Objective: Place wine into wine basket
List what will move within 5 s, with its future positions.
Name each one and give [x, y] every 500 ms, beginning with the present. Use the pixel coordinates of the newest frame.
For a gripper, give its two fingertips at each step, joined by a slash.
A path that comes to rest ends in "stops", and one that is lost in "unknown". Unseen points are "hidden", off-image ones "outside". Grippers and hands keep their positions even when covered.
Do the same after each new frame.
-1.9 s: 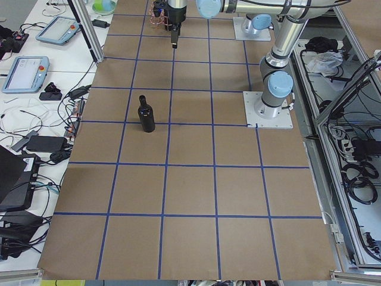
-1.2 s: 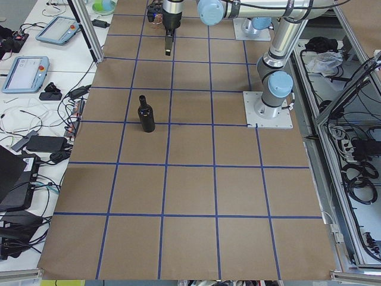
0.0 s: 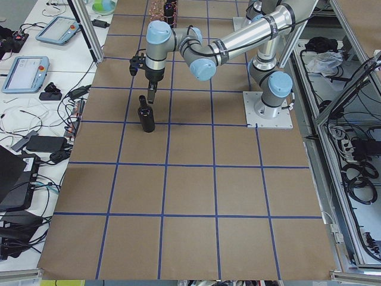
dark wine bottle: [146, 116] [146, 116] [146, 116] [146, 116] [146, 116] [146, 116] [146, 115] [148, 100] [158, 79] [174, 60] [187, 48]
robot's left gripper: [151, 102]/[154, 89] [146, 109]/[150, 94] [144, 109]/[147, 96] [141, 109]/[145, 96] [141, 108]/[144, 98] [141, 107]/[143, 99] [141, 105]/[143, 100] [142, 93]/[144, 87] [153, 57]/[153, 53] [174, 37]/[173, 33] [186, 36]/[184, 32]

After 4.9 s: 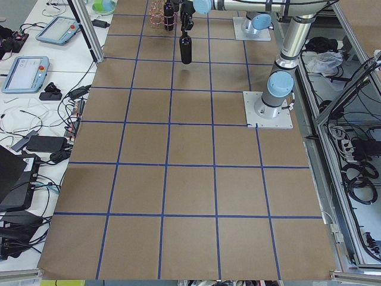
dark wine bottle: [186, 47] [188, 50] [189, 51] [190, 52] stops
robot's left gripper: [184, 35]/[182, 31] [187, 38]/[185, 35] [189, 39]/[187, 36] [189, 40]/[187, 37] [190, 40]/[188, 37] [191, 41]/[189, 38] [191, 39]/[185, 31] [174, 36]/[172, 26] [168, 43]/[170, 30] [170, 50]/[174, 37] [172, 52]/[177, 40]
robot's right gripper: outside outside outside outside outside outside outside outside outside [190, 8]/outside [197, 21]/[198, 12]

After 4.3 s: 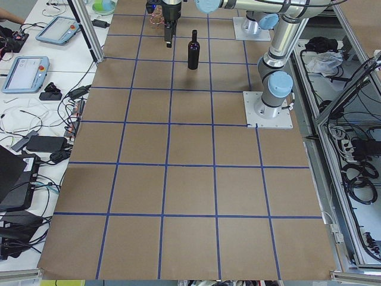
robot's left gripper: [170, 47]/[173, 35] [171, 52]/[176, 39] [173, 52]/[178, 40] [175, 52]/[180, 39] stops
robot's right gripper: [185, 2]/outside [195, 16]/[196, 7] [197, 27]/[199, 18] [198, 37]/[199, 27] [200, 41]/[200, 31] [198, 43]/[199, 34] [197, 45]/[197, 37] stops

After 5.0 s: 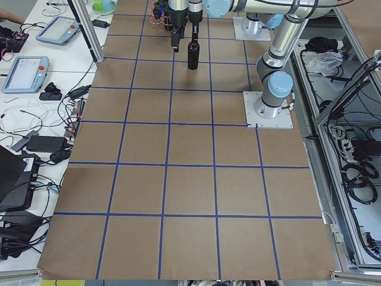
dark wine bottle: [193, 52] [189, 46] [186, 41] hidden hidden hidden hidden hidden hidden hidden hidden
robot's right gripper: [196, 43]/[196, 38] [196, 42]/[196, 38] [188, 26]/[188, 23] [182, 5]/[182, 2] outside outside outside outside outside outside outside

